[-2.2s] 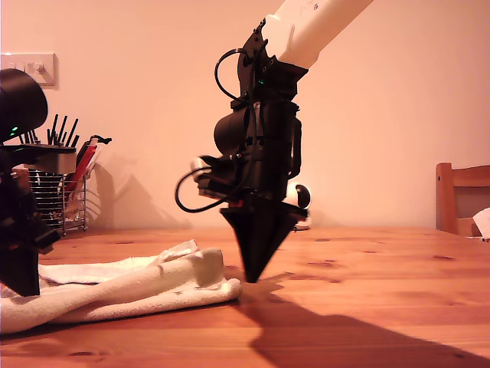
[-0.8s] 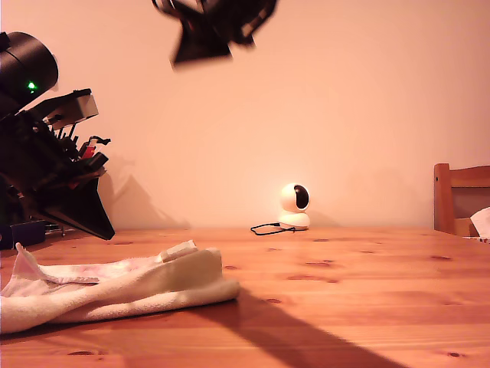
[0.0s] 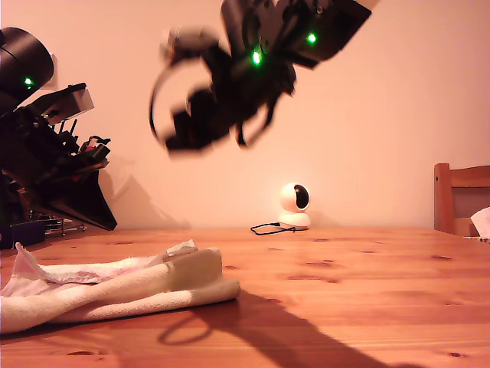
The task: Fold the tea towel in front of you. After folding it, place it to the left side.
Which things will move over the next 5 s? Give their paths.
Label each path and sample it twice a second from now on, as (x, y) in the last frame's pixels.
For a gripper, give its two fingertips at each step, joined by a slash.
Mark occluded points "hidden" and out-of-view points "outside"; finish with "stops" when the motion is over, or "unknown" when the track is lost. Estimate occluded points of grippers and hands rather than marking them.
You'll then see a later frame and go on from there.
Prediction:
white tea towel: (113, 289) (113, 289) (113, 289) (113, 289) (113, 289) (113, 289) (111, 287) (115, 277) (124, 264) (137, 254) (169, 239)
left gripper: (113, 229)/(116, 225) (115, 228)/(118, 224) (119, 228)/(122, 224) (124, 226)/(127, 221) (128, 224)/(131, 219) (131, 225)/(134, 220) (140, 217)/(145, 211) (152, 216)/(156, 210) (157, 236)/(161, 231) (167, 240)/(171, 234) (160, 226)/(164, 220)
right gripper: (169, 151)/(166, 143) (201, 179)/(200, 173) (229, 258)/(227, 248) (227, 287)/(223, 262) (219, 301)/(214, 276) (211, 303)/(208, 287) (216, 276)/(215, 269) (215, 240)/(213, 234) (207, 210)/(205, 204) (206, 188)/(203, 183) (208, 149)/(205, 144)

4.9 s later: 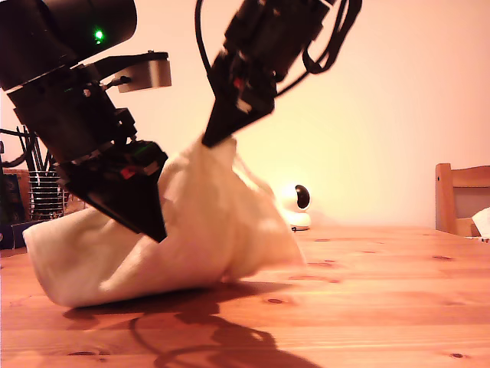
white tea towel: (168, 238) (173, 242) (172, 244) (170, 245) (169, 246) (160, 247) (153, 257) (152, 265) (154, 276) (148, 287) (144, 287)
left gripper: (160, 241)/(164, 236) (161, 162)/(165, 157) (116, 196)/(119, 192) (81, 235)/(84, 231) (62, 258)/(66, 254) (53, 229)/(58, 224) (50, 207)/(56, 203) (60, 211)/(66, 207) (67, 254)/(72, 251) (60, 270)/(64, 267) (57, 276)/(61, 272)
right gripper: (207, 146)/(204, 142) (212, 159)/(208, 155) (212, 163)/(208, 158) (210, 164)/(205, 159) (211, 166)/(207, 161) (249, 186)/(245, 181) (280, 205)/(276, 201) (275, 214)/(272, 209) (254, 220)/(251, 216) (238, 252)/(235, 248) (227, 250)/(223, 244)

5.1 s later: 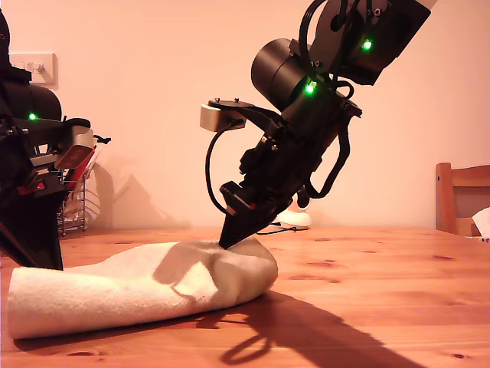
white tea towel: (143, 287) (143, 287) (143, 287) (143, 288) (140, 293) (133, 299) (139, 301) (180, 292) (245, 284) stops
left gripper: (57, 278)/(60, 273) (56, 256)/(62, 252) (102, 214)/(107, 209) (138, 232)/(143, 227) (139, 283)/(145, 278) (129, 297)/(134, 293) (143, 299)/(149, 294) (182, 290)/(188, 286) (253, 273)/(256, 269) (259, 259)/(262, 255) (252, 251)/(255, 247)
right gripper: (224, 248)/(220, 242) (212, 217)/(209, 212) (204, 219)/(201, 214) (201, 234)/(197, 229) (206, 266)/(203, 261) (211, 266)/(207, 260) (213, 214)/(211, 209) (257, 116)/(253, 112) (289, 116)/(284, 111) (286, 120)/(282, 116) (266, 111)/(260, 105)

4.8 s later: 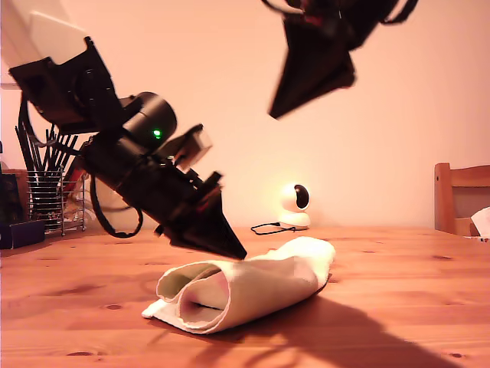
white tea towel: (245, 284) (245, 284) (243, 284) (232, 285) (219, 295) (226, 301) (223, 308) (220, 313) (214, 314) (210, 316) (206, 316)
left gripper: (243, 259)/(246, 255) (266, 240)/(269, 235) (254, 274)/(258, 270) (235, 281)/(239, 277) (220, 286)/(225, 282) (227, 287)/(232, 283) (227, 291)/(232, 286) (227, 294)/(232, 289) stops
right gripper: (275, 118)/(270, 113) (253, 100)/(244, 92) (231, 84)/(222, 75) (240, 100)/(231, 93) (262, 151)/(254, 146) (266, 199)/(260, 192) (281, 288)/(272, 256) (284, 346)/(272, 292) (268, 358)/(252, 289) (253, 366)/(233, 286) (233, 365)/(216, 289)

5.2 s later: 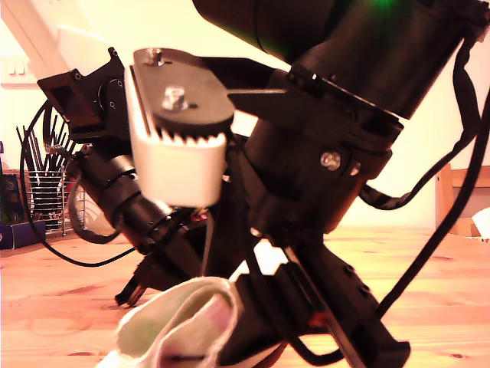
white tea towel: (204, 316) (207, 319) (211, 296) (215, 266) (224, 262) (235, 264) (251, 269) (264, 286) (279, 294) (286, 287) (285, 291)
left gripper: (225, 297)/(230, 291) (222, 299)/(227, 294) (226, 288)/(231, 283) (229, 275)/(234, 270) (221, 244)/(226, 240) (211, 209)/(216, 205) (213, 205)/(217, 200) (234, 210)/(238, 205) (243, 217)/(249, 211) (275, 208)/(280, 202) (291, 257)/(295, 252)
right gripper: (221, 363)/(208, 293) (214, 347)/(218, 311) (221, 309)/(222, 284) (228, 263)/(227, 247) (241, 238)/(243, 225) (256, 217)/(261, 207) (276, 206)/(294, 206) (300, 234)/(331, 233) (318, 274)/(353, 275) (325, 274)/(360, 280) (321, 271)/(357, 276)

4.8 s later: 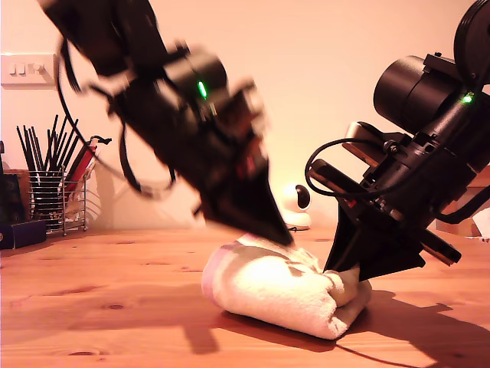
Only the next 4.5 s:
white tea towel: (286, 288) (282, 294) (283, 293) (283, 291) (193, 277) (44, 271) (6, 271) stops
left gripper: (289, 247)/(293, 241) (294, 275)/(299, 271) (297, 278)/(302, 273) (294, 277)/(298, 272) (196, 267)/(202, 263) (38, 265)/(45, 260) (2, 261)/(16, 251) (35, 183)/(46, 176) (75, 112)/(82, 106) (114, 44)/(119, 39)
right gripper: (325, 274)/(360, 281) (314, 264)/(350, 266) (302, 203)/(320, 215) (323, 137)/(331, 143) (349, 101)/(355, 106) (371, 96)/(377, 101) (371, 93)/(377, 97) (362, 84)/(368, 89) outside outside

